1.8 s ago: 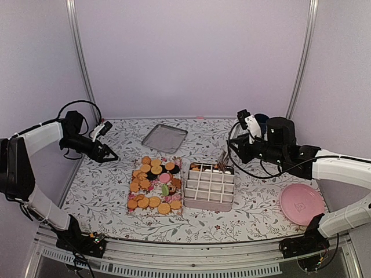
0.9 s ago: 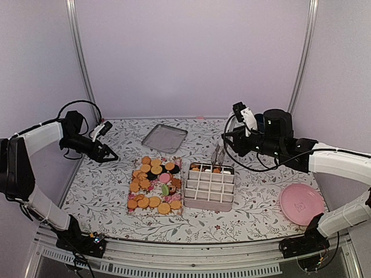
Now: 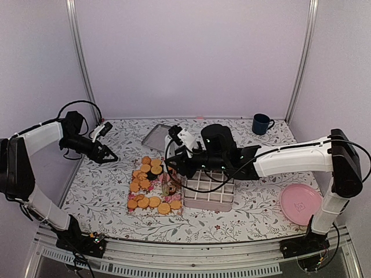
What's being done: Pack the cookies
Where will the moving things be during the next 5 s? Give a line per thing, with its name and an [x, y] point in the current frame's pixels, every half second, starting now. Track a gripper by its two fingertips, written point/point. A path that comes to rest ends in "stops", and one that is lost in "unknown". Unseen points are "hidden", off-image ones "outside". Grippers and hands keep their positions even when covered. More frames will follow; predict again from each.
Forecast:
white-handled metal tongs: [168, 164] [166, 165] [168, 158] [196, 139] [226, 135] [230, 144] [232, 147] [203, 140] [166, 145] [144, 162] [146, 158]
green round cookie: [165, 190] [165, 190] [167, 183] [192, 164] [223, 160] [229, 168] [229, 171] [229, 172] [229, 172] hidden hidden
robot's left gripper: [109, 154]/[117, 159] [109, 154]/[117, 159] [109, 154]/[116, 159] [109, 154]/[116, 159] [109, 154]/[117, 159] [109, 153]/[116, 158] [109, 153]/[117, 158] [108, 153]/[116, 158] [102, 152]/[111, 156] stops
robot's right gripper: [165, 162]/[171, 155] [162, 161]/[167, 155] [161, 161]/[164, 157] [202, 120]/[206, 117] [226, 135]/[229, 132] [227, 140]/[231, 137] [226, 143]/[231, 138] [220, 128]/[226, 123] [151, 143]/[156, 137] [138, 160]/[144, 153] [139, 158]/[141, 155]

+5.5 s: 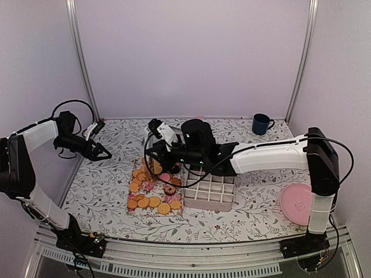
white-handled metal tongs: [148, 154] [163, 144] [173, 144] [182, 145] [192, 145] [162, 157] [131, 172] [130, 174] [131, 175] [132, 172] [133, 168]
orange swirl cookie: [150, 177] [163, 168] [173, 171] [184, 174] [194, 177] hidden hidden hidden hidden hidden hidden
robot's right gripper: [148, 150]/[150, 147] [187, 134]/[190, 131] [191, 143]/[194, 141] [190, 147]/[194, 142] [187, 141]/[192, 136] [135, 147]/[140, 141] [127, 172]/[131, 165] [129, 174]/[133, 166] [129, 173]/[133, 165] [132, 168]/[135, 164] [132, 166]/[136, 159]

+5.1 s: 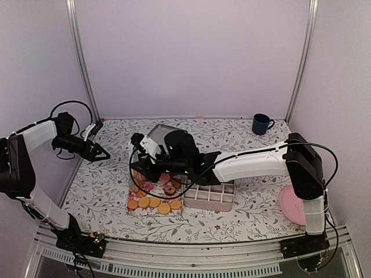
white-handled metal tongs: [134, 167] [136, 169] [136, 168] [136, 170] [136, 173] [142, 172] [172, 159] [196, 151] [204, 152] [205, 153] [195, 155]
orange cookie: [141, 194] [141, 194] [141, 194] [141, 194] [141, 194] [146, 191] [173, 180] [195, 173] [203, 174] [205, 179] [205, 180]
robot's right gripper: [131, 165]/[136, 158] [134, 170]/[138, 163] [134, 167]/[138, 162] [133, 169]/[138, 161] [133, 173]/[138, 165] [137, 171]/[141, 165] [161, 139]/[166, 133] [196, 150]/[201, 145] [203, 149]/[208, 144] [203, 150]/[211, 143] [174, 134]/[182, 127]

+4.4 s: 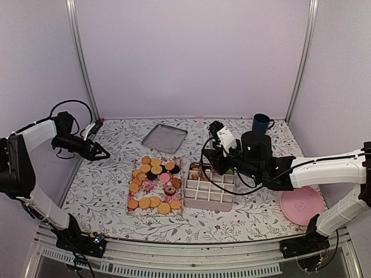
white-handled metal tongs: [206, 153] [198, 153] [174, 169] [162, 176] [162, 177] [164, 177] [166, 176] [167, 175] [167, 175] [166, 176] [165, 172]
orange swirl cookie: [134, 187] [134, 187] [138, 192] [140, 195] stops
robot's left gripper: [101, 152]/[109, 156] [101, 152]/[109, 156] [100, 154]/[108, 158] [110, 163]/[117, 169] [108, 164]/[116, 171] stops
robot's right gripper: [203, 150]/[211, 144] [184, 135]/[192, 128] [153, 150]/[159, 143] [154, 146]/[158, 140] [164, 170]/[165, 166] [171, 169]/[172, 167] [175, 163]/[176, 159] [185, 160]/[185, 154] [187, 165]/[187, 160] [188, 169]/[188, 164] [187, 166]/[187, 166]

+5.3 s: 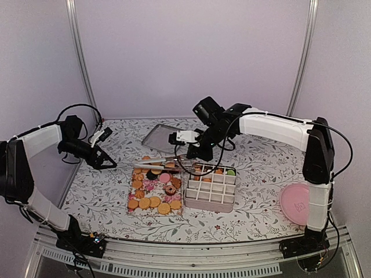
white-handled metal tongs: [163, 163] [134, 124] [133, 86] [129, 91] [133, 93] [131, 92] [130, 95] [132, 100] [146, 121] [154, 133] [154, 135]
robot's left gripper: [108, 159]/[116, 165] [114, 140]/[116, 147] [121, 132]/[112, 138] [125, 135]/[111, 138] [123, 116]/[121, 120] [129, 131]/[125, 133] [129, 135]/[129, 135] [131, 143]/[131, 143] [137, 170]/[137, 170] stops
robot's right gripper: [188, 157]/[188, 157] [161, 132]/[161, 132] [145, 116]/[145, 116] [141, 120]/[141, 120] [144, 122]/[144, 122] [141, 121]/[141, 121] [136, 123]/[137, 123] [157, 128]/[164, 115] [167, 126]/[167, 110] [152, 138]/[152, 123] [153, 141]/[154, 128]

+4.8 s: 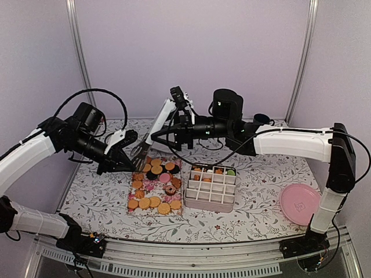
white-handled metal tongs: [154, 134] [155, 136] [156, 137] [156, 138] [155, 140] [152, 147] [146, 163] [145, 168] [147, 168] [146, 167] [153, 148]
round golden biscuit: [137, 184] [137, 184] [137, 184] [137, 184] [137, 184] [137, 184] [137, 184] [136, 187] [139, 184] [139, 183] [147, 167]
robot's left gripper: [135, 169]/[135, 169] [135, 169]/[135, 169] [135, 171]/[135, 171] [135, 171]/[135, 171] [134, 171]/[134, 171] [117, 156]/[123, 171] [102, 161]/[111, 171] [103, 159]/[111, 170] [104, 159]/[112, 169] [105, 157]/[112, 167] [106, 157]/[113, 166]
robot's right gripper: [151, 138]/[153, 127] [158, 139]/[158, 124] [157, 134]/[156, 121] [155, 140]/[156, 130] [152, 138]/[153, 131] [147, 149]/[150, 144] [139, 165]/[143, 159] [136, 170]/[142, 163] [136, 169]/[140, 162] [137, 164]/[140, 159] [143, 144]/[146, 140]

